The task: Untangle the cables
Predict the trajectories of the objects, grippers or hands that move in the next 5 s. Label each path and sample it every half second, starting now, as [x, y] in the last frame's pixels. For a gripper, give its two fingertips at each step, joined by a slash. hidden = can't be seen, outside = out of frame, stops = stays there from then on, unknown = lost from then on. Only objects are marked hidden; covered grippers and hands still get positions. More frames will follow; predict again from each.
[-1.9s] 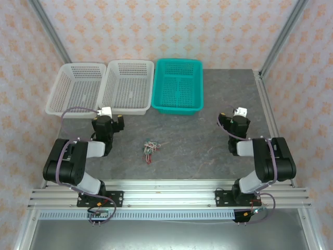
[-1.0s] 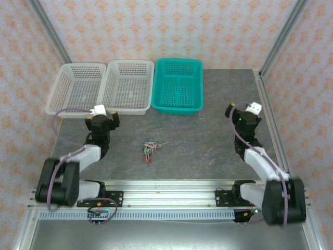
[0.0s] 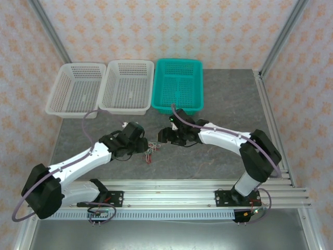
green cable: [149, 145] [150, 145] [151, 145] [151, 145] [151, 144] [150, 145] [150, 145] [150, 144] [155, 143] [160, 141] [167, 138]
green cable: [149, 146] [150, 146] [151, 146] [151, 146] [150, 146] [150, 146] [150, 146] [150, 145] [154, 144] [159, 142] [165, 140]
red cable: [150, 154] [152, 152] [155, 151] [155, 150] [152, 151] [152, 153] [153, 153] [153, 153] [156, 150] [159, 147] [164, 144]
white cable: [151, 148] [152, 148] [153, 147] [153, 146] [152, 146] [151, 146] [151, 147] [151, 146] [155, 144] [160, 141] [167, 138]
robot's left gripper: [138, 145]/[145, 144] [144, 148]/[149, 148] [145, 147]/[147, 147] [145, 146]/[145, 146] [145, 144]/[146, 144] [145, 144]/[145, 144] [145, 144]/[145, 144] [145, 144]/[145, 144] [143, 144]/[143, 144] [138, 144]/[138, 144] [131, 144]/[138, 144]
robot's right gripper: [160, 139]/[170, 141] [158, 142]/[162, 143] [153, 140]/[160, 141] [152, 138]/[161, 139] [151, 133]/[158, 131] [157, 143]/[163, 141] [152, 139]/[159, 138] [147, 133]/[151, 133] [149, 135]/[152, 134] [162, 135]/[162, 135] [190, 125]/[190, 125]

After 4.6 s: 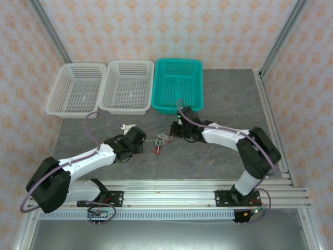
green cable: [161, 140] [168, 138] [175, 135] [174, 132] hidden [174, 142] [174, 141] [175, 141] [177, 138] stops
green cable: [160, 142] [167, 139] [174, 137] hidden hidden [172, 143] [172, 143] [173, 142] stops
red cable: [160, 146] [165, 143] [171, 141] [169, 141] [163, 142] [169, 147] [172, 148] [172, 147] [173, 141] [176, 141] [171, 143]
white cable: [161, 140] [168, 138] [175, 135] [173, 133] [165, 133] [172, 140] [174, 142] [174, 141] [174, 137] stops
robot's left gripper: [135, 144]/[136, 144] [134, 142]/[148, 142] [172, 132]/[184, 140] [170, 135]/[172, 136] [162, 136]/[163, 137] [172, 145]/[173, 146] [172, 146]/[173, 147] [172, 147]/[173, 147] [163, 139]/[167, 141] [159, 139]/[168, 140] [168, 126]/[176, 126]
robot's right gripper: [171, 131]/[171, 131] [189, 125]/[189, 125] [182, 129]/[182, 129] [187, 124]/[187, 125] [218, 119]/[218, 119] [183, 128]/[189, 131] [179, 131]/[183, 132] [179, 135]/[181, 136] [185, 134]/[185, 134] [190, 134]/[191, 134] [189, 134]/[189, 135]

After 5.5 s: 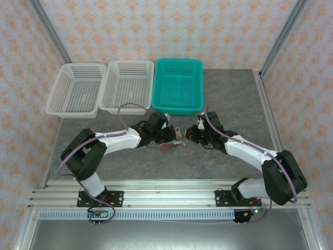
green cable: [178, 139] [194, 134] [206, 138] [189, 135] [180, 140] [180, 140] [184, 140] [204, 134] [224, 122] [213, 113] [219, 85]
green cable: [174, 142] [180, 136] [180, 139] [164, 146] [155, 152] [155, 152] [159, 153] [172, 157] [164, 158] stops
red cable: [170, 144] [175, 136] [174, 139] [163, 142] [156, 149] [157, 149] [158, 149] [158, 152] [155, 154] stops
white cable: [176, 139] [178, 135] [183, 140] [173, 144] [162, 153] [163, 154] [164, 153] [166, 148] [156, 148] stops
robot's left gripper: [175, 136]/[175, 136] [164, 136]/[164, 136] [142, 141]/[143, 141] [135, 139]/[143, 137] [153, 131]/[163, 130] [166, 141]/[176, 137] [169, 137]/[169, 137] [139, 138]/[140, 138] [124, 141]/[124, 141] [124, 135]/[138, 128] [132, 122]/[149, 119]
robot's right gripper: [186, 134]/[186, 134] [212, 131]/[212, 131] [229, 136]/[229, 136] [215, 127]/[215, 127] [190, 131]/[190, 131] [189, 130]/[189, 130] [194, 128]/[194, 128] [231, 131]/[231, 131] [243, 130]/[243, 130] [229, 119]/[229, 119] [248, 93]/[248, 93]

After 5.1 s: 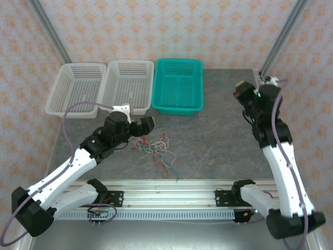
green cable: [220, 81] [183, 86] [182, 89] stops
green cable: [162, 158] [162, 158] [162, 158] [162, 158] [163, 153] [164, 147] [174, 141] [179, 137] [175, 136] [179, 131] [184, 125]
red cable: [155, 153] [155, 153] [155, 153] [155, 153] [155, 154] [156, 154] [160, 148] [152, 144] [153, 146] [153, 145] [151, 143]
white cable: [156, 149] [156, 149] [156, 149] [156, 149] [156, 147] [157, 144] [161, 141] [153, 139] [154, 141] [157, 140] [155, 137]
robot's left gripper: [134, 122]/[151, 119] [136, 126]/[153, 124] [140, 133]/[157, 132] [138, 138]/[156, 137] [136, 142]/[150, 139] [140, 141]/[140, 141] [143, 137]/[144, 137] [128, 138]/[139, 134] [149, 127]/[164, 127] [137, 141]/[147, 139] [130, 141]/[141, 138]
robot's right gripper: [240, 84]/[240, 85] [197, 75]/[197, 75] [199, 92]/[212, 98] [180, 160]/[192, 160] [172, 174]/[175, 174] [185, 151]/[185, 151] [210, 139]/[210, 139] [208, 140]/[208, 140] [198, 138]/[198, 138] [207, 129]/[207, 129] [220, 120]/[220, 120]

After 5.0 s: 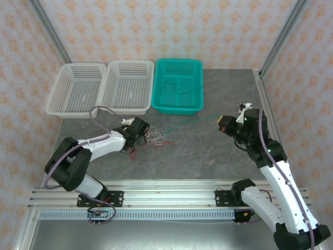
green cable: [185, 124] [183, 115] [183, 112] [194, 107] [202, 103] [203, 102] [203, 101] [220, 87] [237, 72] [223, 68] [191, 75]
red cable: [151, 143] [168, 137] [171, 136] [171, 138] [172, 140] [174, 140] [176, 140] [172, 141] [168, 142] stops
white cable: [155, 137] [164, 134] [167, 133] [169, 132] [172, 132] [174, 131] [176, 131] [169, 133] [162, 135] [161, 136] [159, 136]
robot's left gripper: [130, 140]/[140, 138] [132, 137]/[144, 134] [155, 126]/[165, 128] [170, 121]/[177, 122] [161, 127]/[161, 127] [176, 118]/[186, 122] [180, 120]/[190, 123] [179, 122]/[179, 122] [149, 128]/[149, 128] [148, 128]/[157, 128] [132, 114]/[149, 113]
robot's right gripper: [221, 119]/[221, 119] [216, 113]/[216, 113] [210, 111]/[210, 111] [210, 108]/[210, 108] [241, 98]/[241, 98] [229, 98]/[229, 98] [228, 99]/[228, 99] [234, 95]/[234, 95] [250, 84]/[250, 84] [244, 68]/[244, 68] [208, 60]/[208, 61]

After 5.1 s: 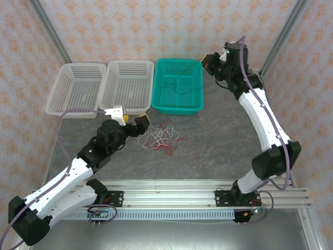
green cable: [184, 77] [178, 87] [177, 94] [179, 92] stops
red cable: [167, 142] [167, 142] [167, 142] [167, 142] [171, 141] [174, 141] [178, 140] [178, 140] [178, 134] [180, 136] [182, 143]
white cable: [159, 136] [159, 136] [159, 136] [159, 136] [161, 137] [164, 138] [166, 139] [170, 143] stops
robot's left gripper: [128, 116]/[146, 115] [123, 123]/[141, 121] [124, 124]/[142, 122] [131, 127]/[149, 126] [149, 125]/[163, 126] [159, 122]/[169, 124] [166, 120]/[166, 120] [168, 118]/[168, 118] [152, 112]/[152, 112] [152, 111]/[152, 111] [162, 110]/[162, 110]
robot's right gripper: [203, 60]/[203, 60] [185, 76]/[185, 76] [174, 101]/[176, 101] [173, 87]/[182, 88] [195, 120]/[204, 122] [194, 128]/[203, 129] [189, 128]/[201, 128] [176, 128]/[182, 128] [194, 135]/[198, 136] [196, 124]/[208, 125] [177, 122]/[188, 118]

